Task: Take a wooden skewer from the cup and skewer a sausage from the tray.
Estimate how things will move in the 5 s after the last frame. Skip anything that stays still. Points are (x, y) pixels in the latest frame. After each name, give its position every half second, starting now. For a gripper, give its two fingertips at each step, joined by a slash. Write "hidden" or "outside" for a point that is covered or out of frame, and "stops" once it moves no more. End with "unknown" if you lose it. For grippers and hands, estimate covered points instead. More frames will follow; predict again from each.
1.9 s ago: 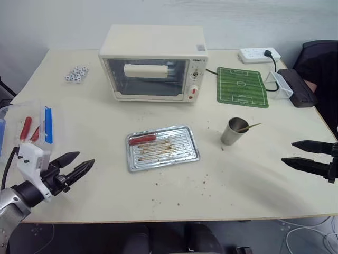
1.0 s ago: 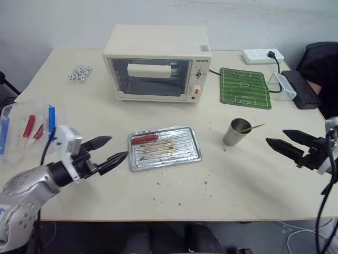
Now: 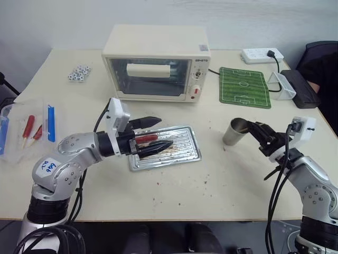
wooden skewer: (247, 129) (241, 124) (231, 116) (210, 113) (194, 102) (193, 97) (193, 95) (195, 92) (172, 88) (117, 105) (86, 121)
red sausage: (145, 139) (145, 139) (145, 139) (146, 139) (146, 139) (146, 139) (146, 139) (146, 139) (144, 139) (141, 140) (137, 140)
steel cup: (237, 132) (233, 130) (233, 130) (234, 130) (234, 130) (234, 130) (234, 130) (234, 130) (234, 129) (231, 128) (227, 126)
ridged metal tray: (165, 148) (165, 148) (165, 148) (166, 148) (166, 148) (166, 148) (166, 148) (166, 148) (164, 148) (161, 149) (158, 150)
left gripper: (162, 120)/(173, 142) (163, 117)/(175, 139) (169, 111)/(182, 135) (174, 103)/(188, 129) (176, 98)/(191, 123) (182, 97)/(193, 114) (185, 96)/(191, 104) (188, 97)/(192, 101) (163, 97)/(166, 99) (108, 112)/(112, 115) (80, 127)/(83, 130)
right gripper: (256, 122)/(247, 122) (255, 111)/(252, 112) (247, 94)/(244, 96) (225, 85)/(222, 87) (211, 75)/(208, 77) (213, 69)/(210, 72) (213, 67)/(210, 70) (215, 64)/(212, 67) (211, 68)/(207, 76) (184, 89)/(177, 98) (143, 116)/(141, 128)

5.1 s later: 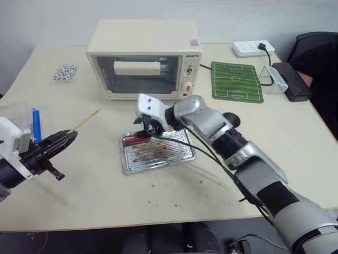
wooden skewer: (80, 124) (86, 120) (89, 116) (91, 114) (94, 113) (103, 115) (121, 128) (135, 132) (139, 131) stops
red sausage: (136, 140) (134, 141) (133, 141) (133, 140) (134, 141) (147, 139) (175, 127) (185, 121) (187, 120) (187, 121) (184, 122)
left gripper: (74, 130)/(78, 133) (78, 127)/(82, 129) (81, 124)/(84, 126) (83, 122)/(87, 125) (86, 120)/(89, 123) (95, 122)/(98, 125) (113, 131)/(116, 135) (124, 134)/(127, 138) (127, 133)/(130, 138) (126, 131)/(129, 137) (128, 130)/(130, 135)
right gripper: (134, 122)/(134, 134) (132, 128)/(133, 141) (129, 133)/(130, 146) (134, 135)/(134, 143) (135, 137)/(136, 144) (148, 136)/(148, 142) (177, 123)/(175, 130) (187, 117)/(184, 124) (189, 116)/(187, 124) (190, 116)/(187, 125) (187, 117)/(184, 126)

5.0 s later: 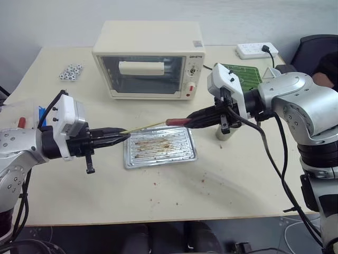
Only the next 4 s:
wooden skewer: (140, 129) (140, 128) (140, 127) (141, 126) (143, 127) (146, 126) (144, 125) (82, 111) hidden
red sausage: (184, 122) (189, 118) (188, 119) (187, 119) (185, 120) (182, 120) (177, 116) (105, 89) (18, 95)
left gripper: (128, 130)/(130, 135) (128, 130)/(130, 135) (128, 129)/(130, 133) (128, 127)/(131, 132) (130, 127)/(133, 133) (133, 127)/(136, 132) (131, 127)/(134, 131) (76, 119)/(80, 120) outside
right gripper: (187, 117)/(184, 126) (191, 114)/(188, 122) (190, 114)/(187, 123) (189, 115)/(186, 123) (188, 116)/(185, 124) (186, 115)/(184, 126) (184, 109)/(183, 126) (193, 77)/(187, 98) (186, 74)/(181, 97)

